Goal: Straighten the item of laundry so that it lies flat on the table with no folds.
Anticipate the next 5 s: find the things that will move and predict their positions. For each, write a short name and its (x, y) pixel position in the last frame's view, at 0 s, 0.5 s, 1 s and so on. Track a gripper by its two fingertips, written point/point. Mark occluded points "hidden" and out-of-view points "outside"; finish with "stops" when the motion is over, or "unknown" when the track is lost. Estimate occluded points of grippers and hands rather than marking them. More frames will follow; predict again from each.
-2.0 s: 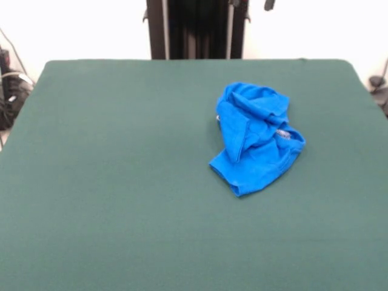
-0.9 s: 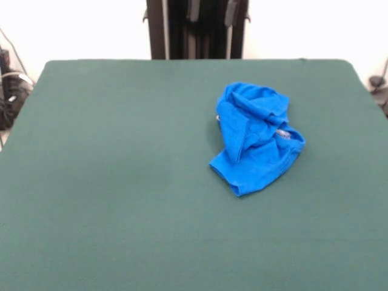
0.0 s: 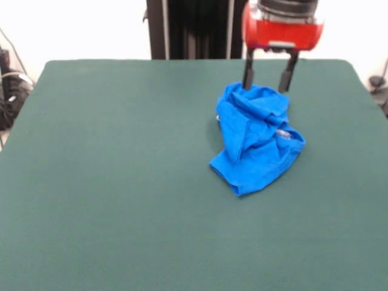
blue T-shirt: (256, 138) (256, 138) (256, 138) (256, 138) (256, 138) (256, 138) (256, 138) (263, 138) (278, 135) stops
red robot gripper with black fingers: (247, 89)/(283, 92) (250, 122)/(288, 125) (250, 141)/(286, 143) (239, 100)/(271, 104) (235, 90)/(268, 95) (233, 109)/(264, 116) (241, 116)/(269, 125) (259, 116)/(284, 126) (286, 118)/(312, 129) (291, 126)/(306, 133) (293, 125)/(304, 132)

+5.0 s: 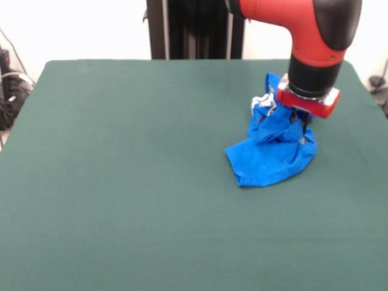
blue T-shirt: (278, 135) (302, 130) (341, 122) (351, 114) (339, 108) (336, 63) (328, 31) (319, 43) (327, 55) (302, 45) (211, 39)
red robot gripper with black fingers: (293, 125)/(304, 132) (317, 108)/(329, 114) (360, 89)/(371, 94) (376, 80)/(382, 85) (353, 70)/(363, 77) outside outside outside outside outside outside

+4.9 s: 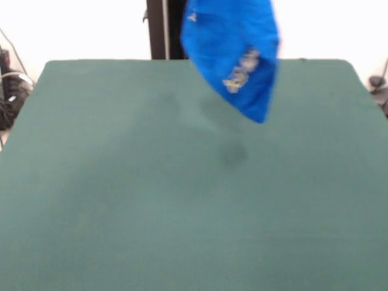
blue T-shirt: (233, 38) (121, 44) (51, 47) (22, 61) (3, 39) (70, 3) (94, 35) (88, 43) (94, 51) (108, 59) (122, 66)

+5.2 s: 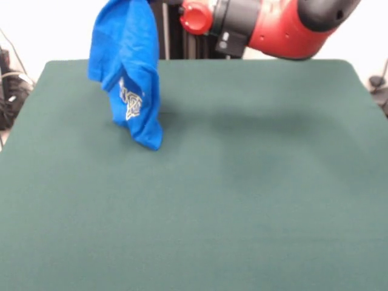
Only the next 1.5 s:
blue T-shirt: (129, 69) (149, 71) (192, 65) (236, 61)
red robot gripper with black fingers: (145, 0)/(149, 0) (174, 5)/(177, 1) (198, 1)/(199, 0) outside

